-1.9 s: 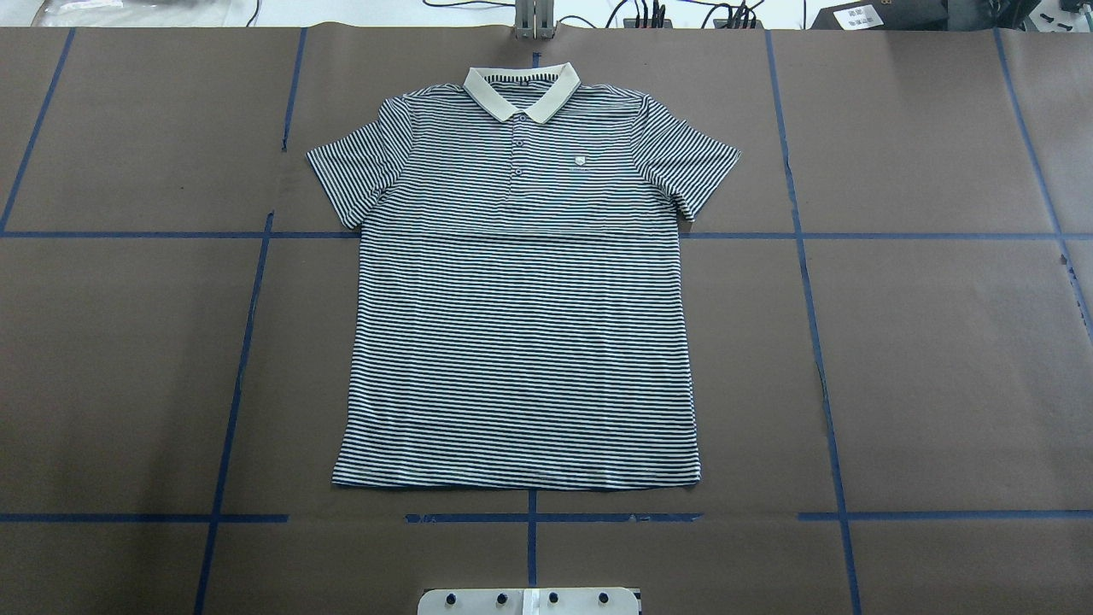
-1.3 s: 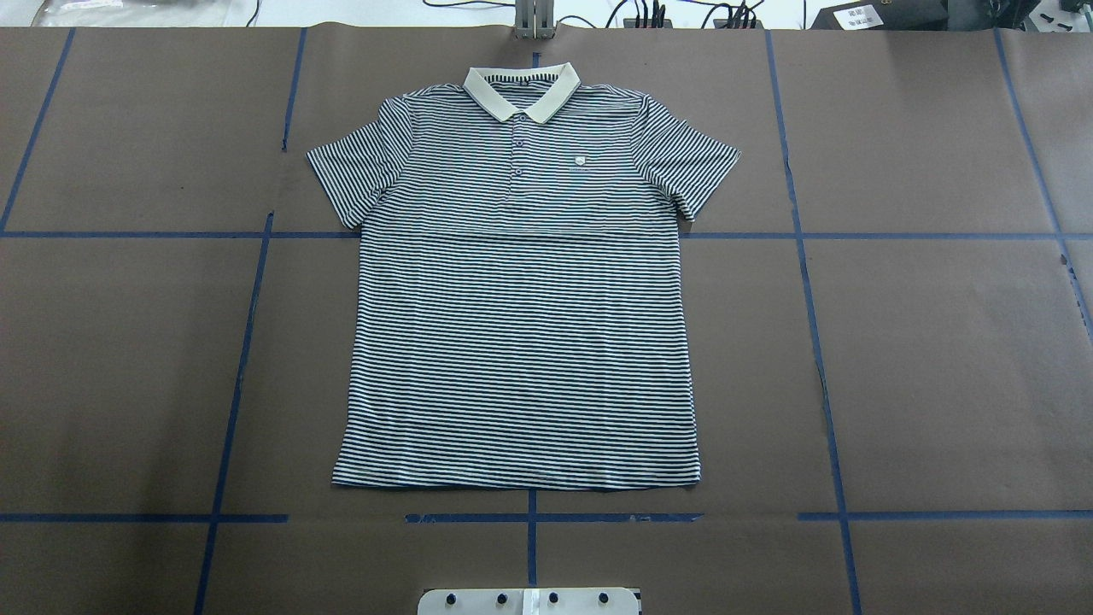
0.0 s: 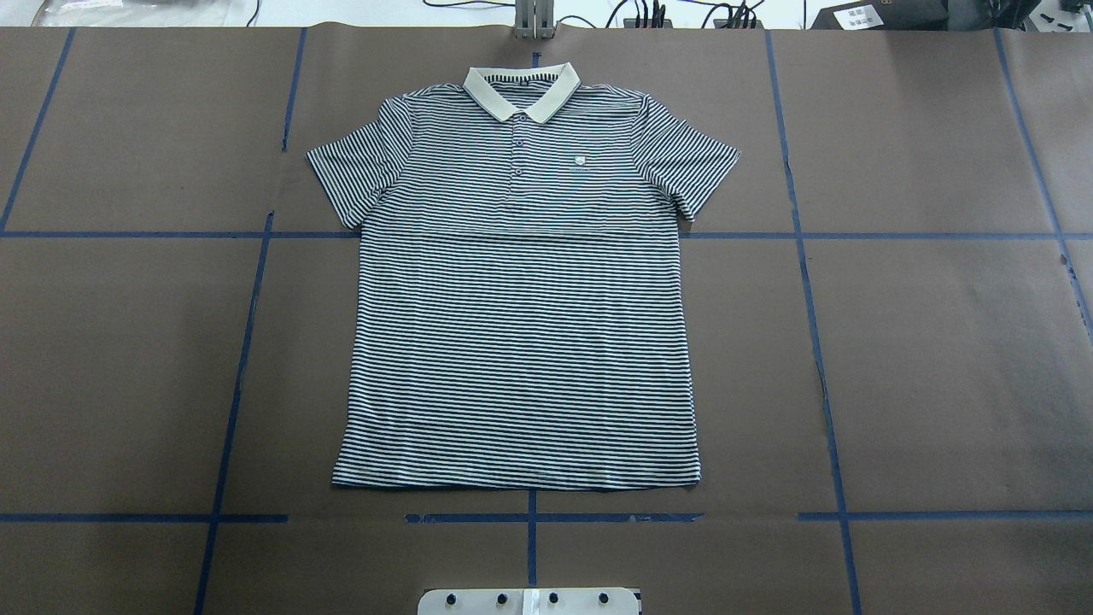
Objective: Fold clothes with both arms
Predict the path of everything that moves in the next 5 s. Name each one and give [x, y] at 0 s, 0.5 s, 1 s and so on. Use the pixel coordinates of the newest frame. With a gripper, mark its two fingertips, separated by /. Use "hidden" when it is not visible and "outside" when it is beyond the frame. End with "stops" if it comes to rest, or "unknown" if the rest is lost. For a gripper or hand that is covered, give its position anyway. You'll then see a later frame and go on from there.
robot's right gripper: outside [955, 89]/[1010, 84] [800, 98]/[855, 102] [729, 124]/[768, 128] [719, 138]/[748, 141] [720, 147]/[749, 150] [718, 153]/[747, 155] [722, 155]/[741, 157] [732, 156]/[732, 156] [715, 140]/[716, 140] [635, 129]/[635, 129]

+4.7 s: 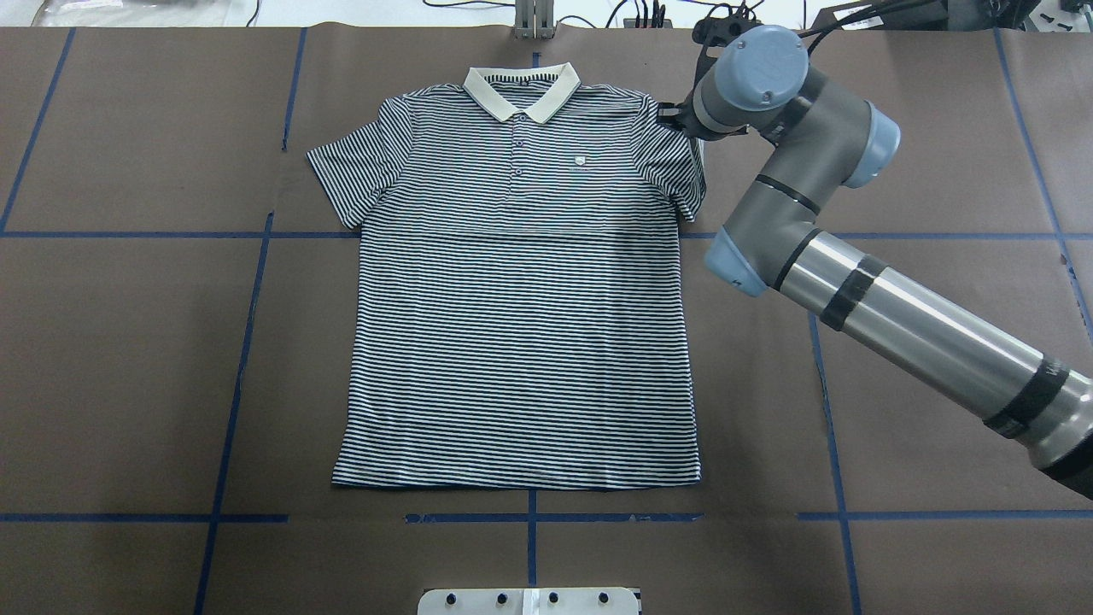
robot's left gripper: outside outside outside outside outside [78, 102]/[130, 120] [216, 121]/[252, 122] [286, 137]/[319, 137] [302, 150]/[332, 151] [302, 154]/[332, 154] [312, 153]/[331, 154]
robot's right gripper: [687, 131]/[687, 131] [600, 130]/[601, 130] [573, 138]/[573, 138] [560, 128]/[588, 131] [593, 81]/[654, 80] [744, 57]/[803, 50] [865, 63]/[920, 49] [875, 65]/[930, 51] stops

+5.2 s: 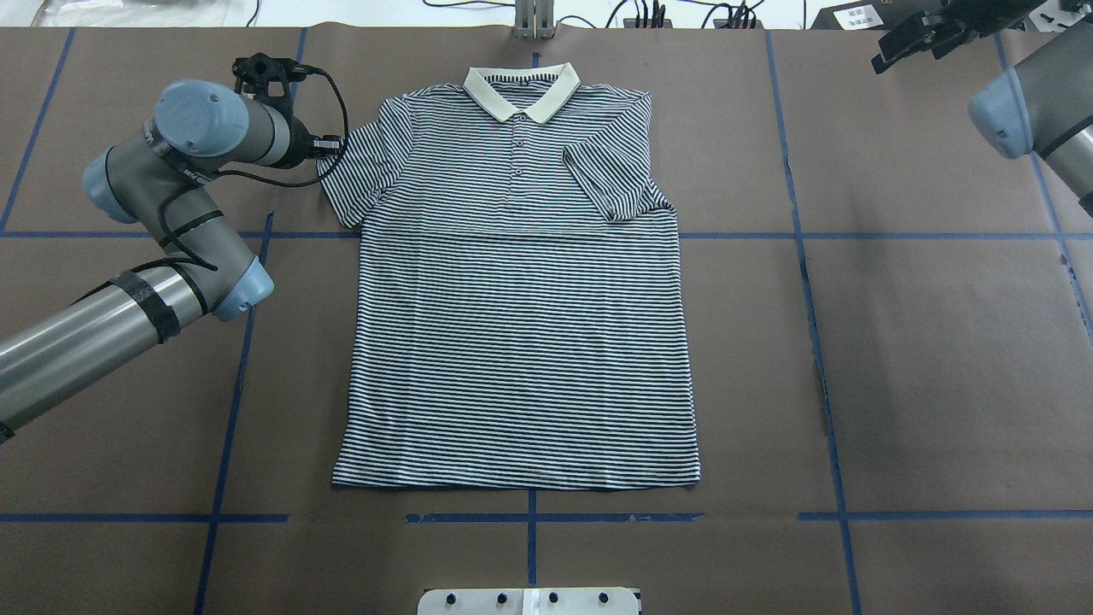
robot's left gripper: [320, 152]/[327, 152] [345, 134]/[346, 134] [420, 130]/[421, 130] [447, 143]/[463, 143] [440, 142]/[500, 144] [405, 193]/[469, 196] [374, 308]/[438, 311] [342, 410]/[400, 408] [331, 460]/[376, 455] [330, 469]/[372, 464] [336, 469]/[367, 465]
robot's right gripper: [876, 67]/[931, 53] [876, 67]/[931, 53] [875, 67]/[930, 53] [872, 69]/[927, 55] [823, 79]/[880, 75] [721, 176]/[782, 186] [690, 340]/[751, 354] [665, 408]/[726, 426] [660, 419]/[722, 437] stops

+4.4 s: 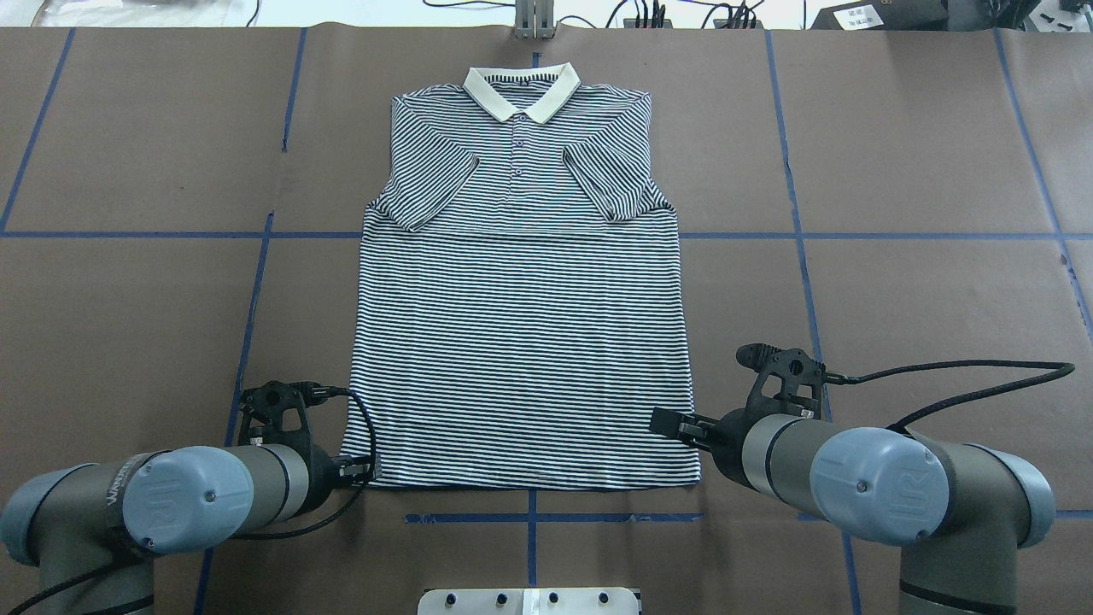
striped polo shirt: [519, 290] [519, 290] [519, 290] [519, 290] [519, 290] [519, 290] [519, 292] [518, 305] [516, 317] [515, 330] [514, 341]
robot's left gripper: [330, 468]/[372, 463] [335, 469]/[368, 465] [338, 469]/[366, 466] [349, 469]/[350, 469] [354, 469]/[355, 469] [356, 470]/[357, 470] [357, 470]/[357, 470] [357, 470]/[358, 470] [354, 477]/[355, 477] [310, 523]/[311, 523] [317, 431]/[318, 431]
robot's right gripper: [660, 419]/[722, 437] [662, 420]/[726, 437] [666, 420]/[729, 437] [668, 424]/[731, 442] [667, 449]/[721, 467] [673, 470]/[716, 483] [672, 475]/[708, 485] [681, 478]/[682, 478] [688, 465]/[689, 466] [752, 485]/[753, 486] [725, 411]/[725, 412]

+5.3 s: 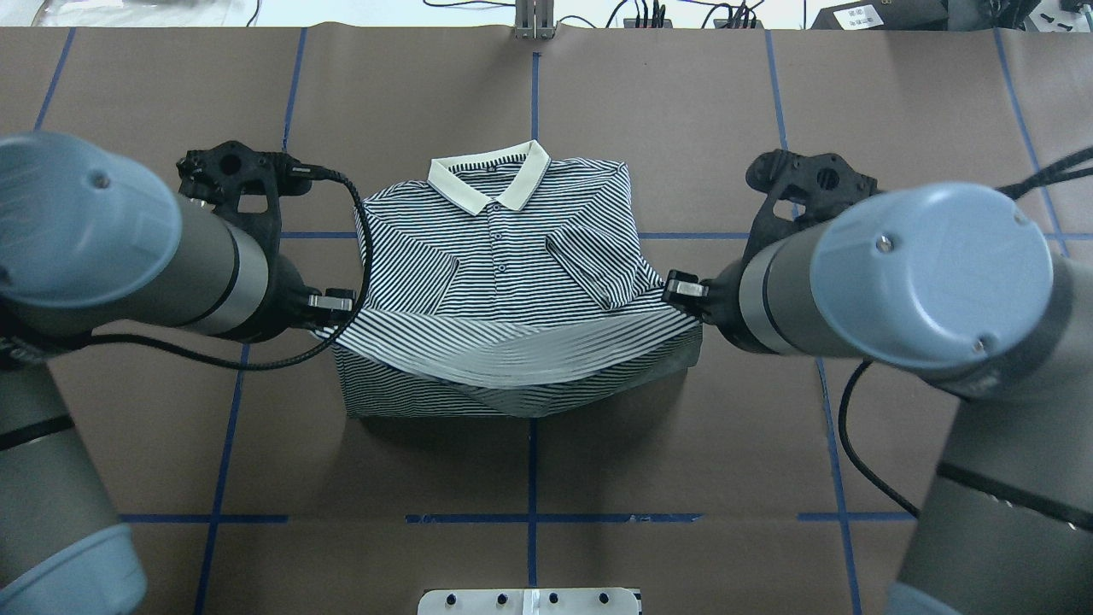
robot's left gripper: [318, 319]/[319, 319] [329, 216]/[330, 216] [347, 180]/[348, 180] [343, 181]/[343, 181] [342, 183]/[343, 183] [323, 180]/[356, 186] [302, 180]/[363, 194] [279, 249]/[340, 261] [323, 326]/[360, 324] [335, 348]/[369, 346] [340, 360]/[372, 358]
robot's right gripper: [705, 313]/[706, 313] [665, 194]/[666, 195] [638, 162]/[639, 162] [647, 168]/[647, 169] [649, 172]/[650, 172] [640, 165]/[663, 171] [637, 150]/[695, 159] [653, 150]/[711, 157] stops

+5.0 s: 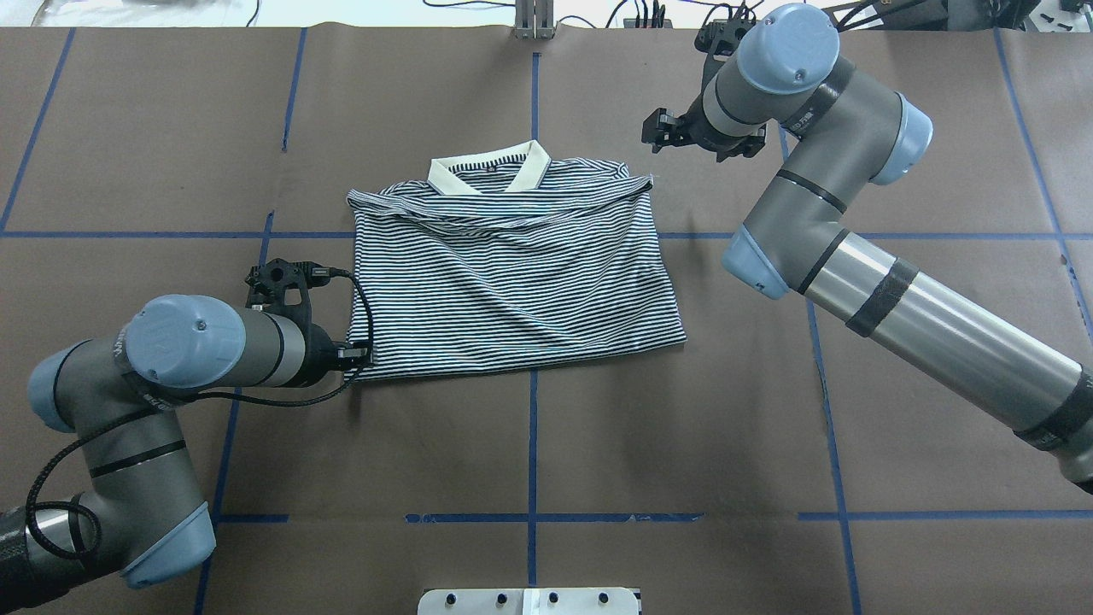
striped polo shirt: [509, 270] [509, 270] [509, 270] [506, 267] [482, 248] [443, 218] [408, 191] stops
robot's left gripper: [340, 360]/[372, 358] [343, 366]/[373, 365] [347, 370]/[372, 369] [352, 365]/[353, 365] [290, 272]/[291, 273] [277, 144]/[278, 144] [267, 82]/[269, 82] [236, 75]/[274, 86] [224, 66]/[281, 84] stops
robot's right gripper: [657, 147]/[715, 155] [658, 147]/[716, 156] [659, 148]/[718, 157] [661, 149]/[719, 157] [661, 148]/[719, 157] [662, 147]/[720, 156] [665, 142]/[723, 151] [634, 136]/[692, 150] [545, 122]/[592, 145] [506, 135]/[547, 158] [507, 147]/[542, 166]

